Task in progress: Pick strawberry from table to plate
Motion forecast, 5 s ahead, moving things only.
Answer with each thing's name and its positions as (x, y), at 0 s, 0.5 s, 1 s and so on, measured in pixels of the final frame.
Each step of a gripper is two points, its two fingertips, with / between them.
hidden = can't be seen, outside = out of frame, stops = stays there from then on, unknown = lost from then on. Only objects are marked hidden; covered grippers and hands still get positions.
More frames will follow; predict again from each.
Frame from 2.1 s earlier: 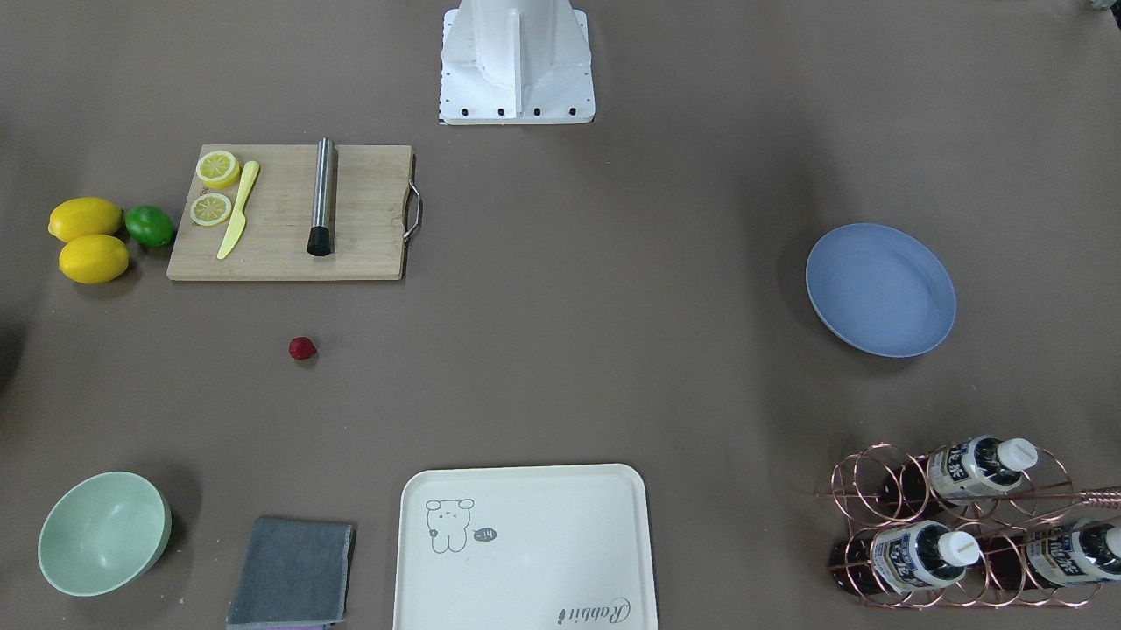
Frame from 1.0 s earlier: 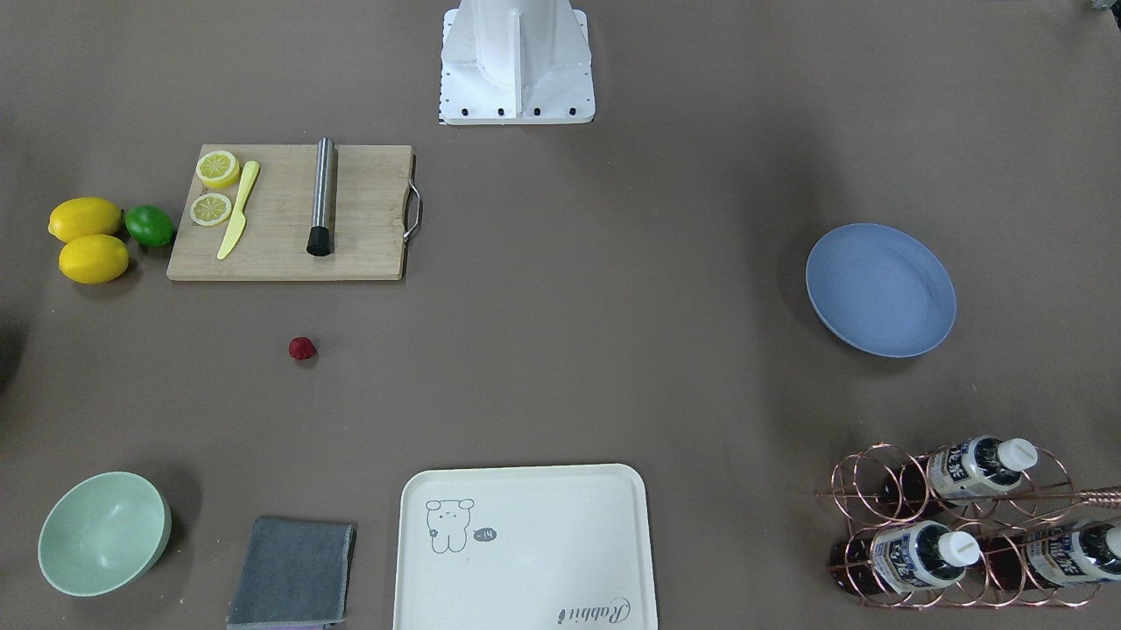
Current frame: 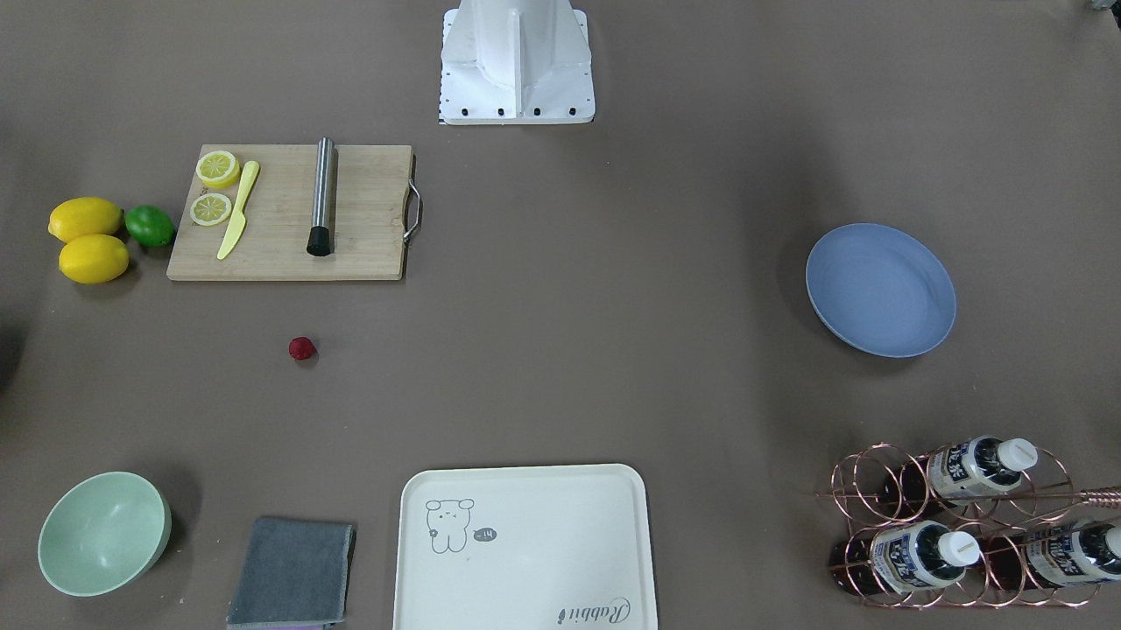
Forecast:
blue plate: (881, 290) (881, 290) (881, 290) (881, 290) (881, 290) (881, 290) (868, 289) (846, 287) (799, 290) (705, 302) (601, 286)
robot's left gripper: outside outside outside outside (1117, 286)/(1051, 273) (988, 309)/(936, 294) (945, 314)/(903, 302) (911, 307)/(904, 305) (880, 299)/(877, 298) (783, 315)/(781, 315) (662, 281)/(658, 281)
robot's right gripper: outside outside outside outside outside outside (14, 277)/outside (19, 278)/outside (29, 279)/outside (108, 295)/(35, 296) (236, 324)/(166, 322)

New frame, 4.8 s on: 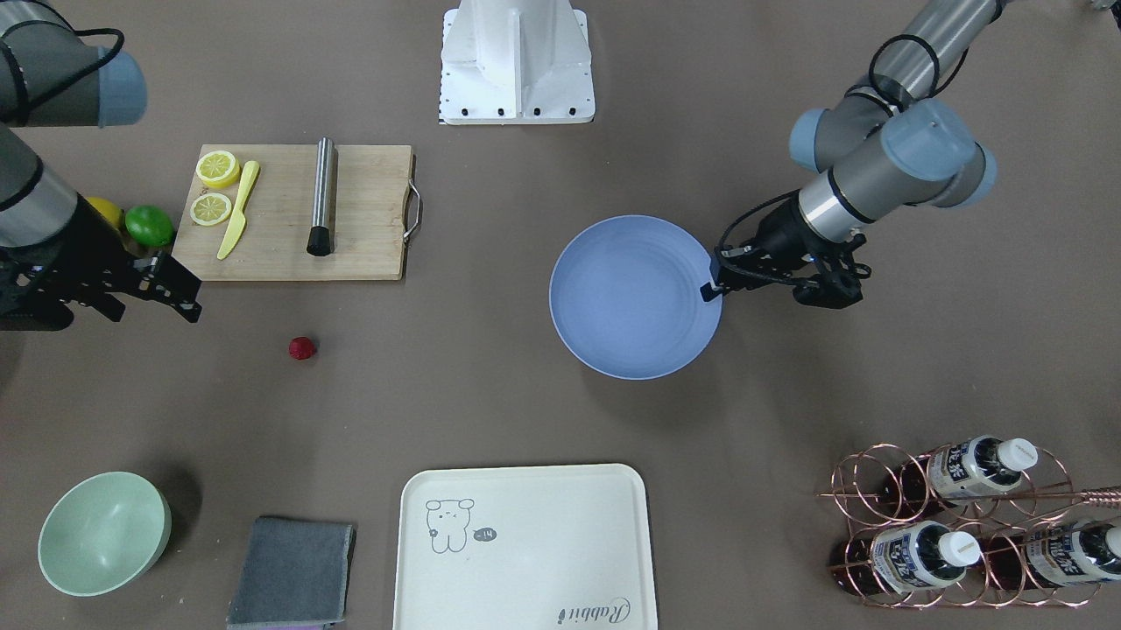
blue plate: (636, 296) (542, 270) (504, 265) (506, 274) stops
red strawberry: (301, 348) (301, 348) (301, 348) (301, 348) (302, 348) (323, 333) (344, 319) (364, 304) (421, 286) (480, 269) (501, 265)
robot's left gripper: (709, 299)/(706, 299) (596, 260)/(593, 260) (567, 258)/(563, 258) (576, 269)/(571, 269) (594, 270)/(558, 269) (614, 270)/(564, 268) (680, 305)/(625, 296) (782, 331)/(725, 322) (850, 328)/(791, 315) (892, 334)/(833, 324) (908, 332)/(849, 325)
robot's right gripper: (192, 315)/(121, 314) (278, 338)/(210, 334) (304, 352)/(239, 349) (326, 340)/(264, 336) (326, 342)/(265, 338) (310, 347)/(284, 345) (310, 347)/(287, 345) (374, 305)/(350, 303) (459, 264)/(437, 262) (506, 259)/(485, 257) (513, 271)/(493, 270)

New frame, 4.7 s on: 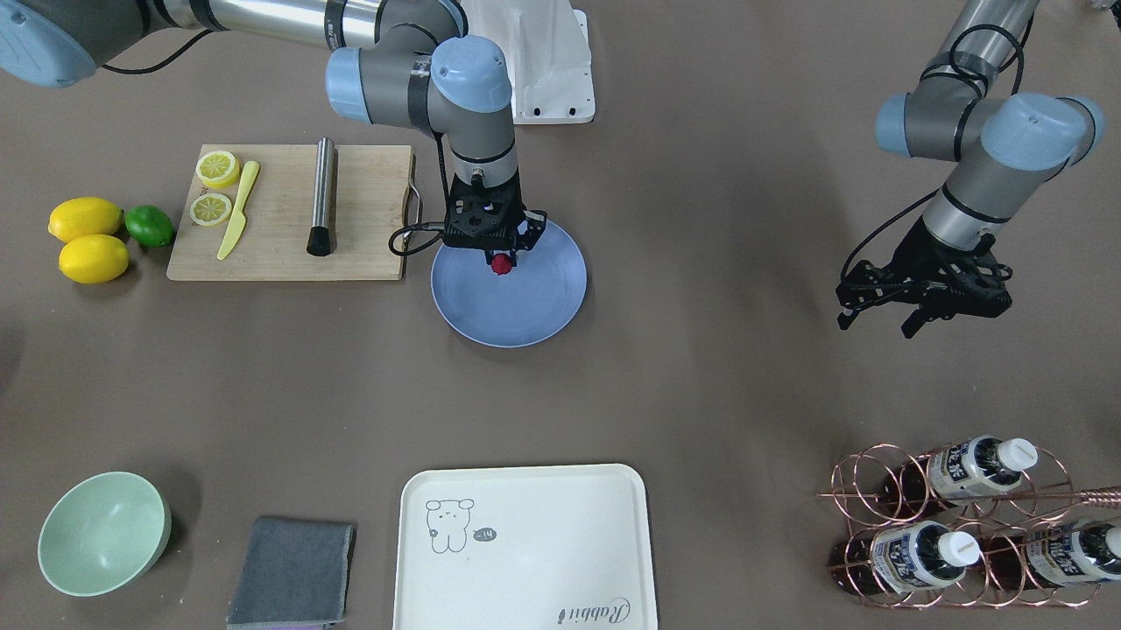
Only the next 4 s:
robot's left gripper: (901, 334)/(842, 326) (909, 331)/(851, 324) (911, 330)/(852, 322) (964, 308)/(907, 294) (1049, 286)/(987, 270) outside outside outside outside
robot's right gripper: (512, 265)/(492, 263) (513, 272)/(493, 271) (530, 264)/(476, 261) (434, 252)/(368, 247) (172, 268)/(92, 271) outside outside outside outside

